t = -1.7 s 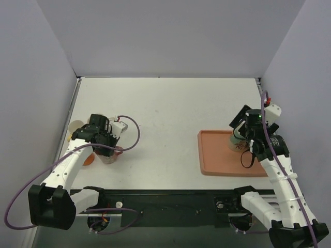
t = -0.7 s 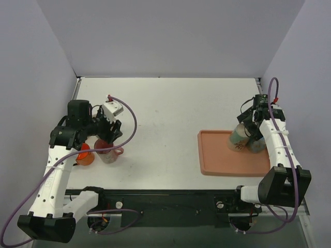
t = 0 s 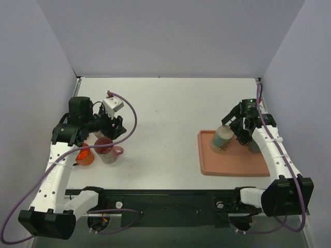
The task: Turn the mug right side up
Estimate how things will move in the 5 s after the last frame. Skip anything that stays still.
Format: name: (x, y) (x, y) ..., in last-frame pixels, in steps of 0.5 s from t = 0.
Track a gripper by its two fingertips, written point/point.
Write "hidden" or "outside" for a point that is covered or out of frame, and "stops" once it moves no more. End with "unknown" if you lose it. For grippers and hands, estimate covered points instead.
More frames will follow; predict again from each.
cream and green coral-patterned mug: (222, 138) (222, 138) (221, 139) (219, 141) (216, 141) (204, 135) (191, 131) (178, 130) (143, 127) (129, 124) (128, 123)
robot's left gripper: (118, 121)/(127, 130) (119, 121)/(128, 130) (120, 120)/(129, 129) (126, 121)/(134, 130) (135, 122)/(142, 132) (152, 122)/(157, 129) (169, 121)/(169, 126) (172, 132)/(172, 132) (143, 130)/(144, 130) (131, 130)/(132, 131) (127, 122)/(133, 127)
robot's right gripper: (224, 124)/(235, 137) (224, 122)/(234, 134) (222, 130)/(226, 134) (218, 131)/(219, 131) (213, 133)/(214, 133) (199, 123)/(200, 122) (184, 118)/(184, 117) (180, 117)/(181, 116) (202, 119)/(216, 119) (229, 118)/(247, 127) (271, 129)/(283, 147)

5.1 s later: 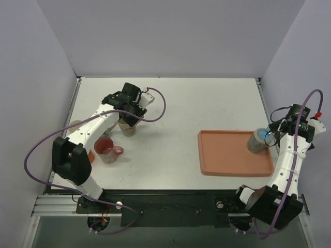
blue butterfly mug: (259, 141) (256, 141) (249, 143) (238, 147) (238, 147) (236, 149) (230, 145) (225, 142) (219, 137) (202, 122) (188, 117)
robot's left gripper: (128, 119)/(134, 124) (128, 110)/(134, 117) (129, 111)/(135, 118) (129, 112)/(136, 118) (127, 114)/(133, 121) (127, 117)/(134, 123) (129, 117)/(136, 123) (135, 117)/(141, 123) (142, 119)/(147, 126) (168, 118)/(171, 123) (177, 115)/(177, 119)
robot's right gripper: (275, 133)/(284, 151) (274, 134)/(278, 144) (256, 134)/(261, 143) (247, 124)/(261, 137) (235, 130)/(251, 137) (236, 141)/(238, 142) (229, 135)/(231, 136) (224, 132)/(225, 132) (220, 127)/(222, 127) (206, 109)/(208, 109) (194, 105)/(195, 105)

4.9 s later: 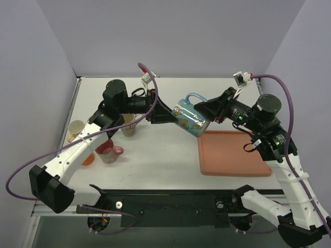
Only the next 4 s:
blue butterfly mug: (190, 117) (172, 120) (143, 135) (132, 148) (137, 151) stops
robot's left gripper: (176, 115)/(177, 119) (177, 122)/(177, 122) (136, 145)/(137, 146) (133, 152)/(134, 153) (136, 154)/(139, 160) (135, 126)/(140, 133) (88, 120)/(99, 118) (80, 123)/(90, 120) (81, 124)/(92, 120)
robot's right gripper: (196, 106)/(197, 105) (190, 105)/(193, 104) (205, 113)/(220, 115) (207, 116)/(223, 119) (208, 117)/(224, 119) (216, 120)/(232, 123) (233, 127)/(250, 134) (240, 126)/(256, 135) (238, 129)/(254, 137)

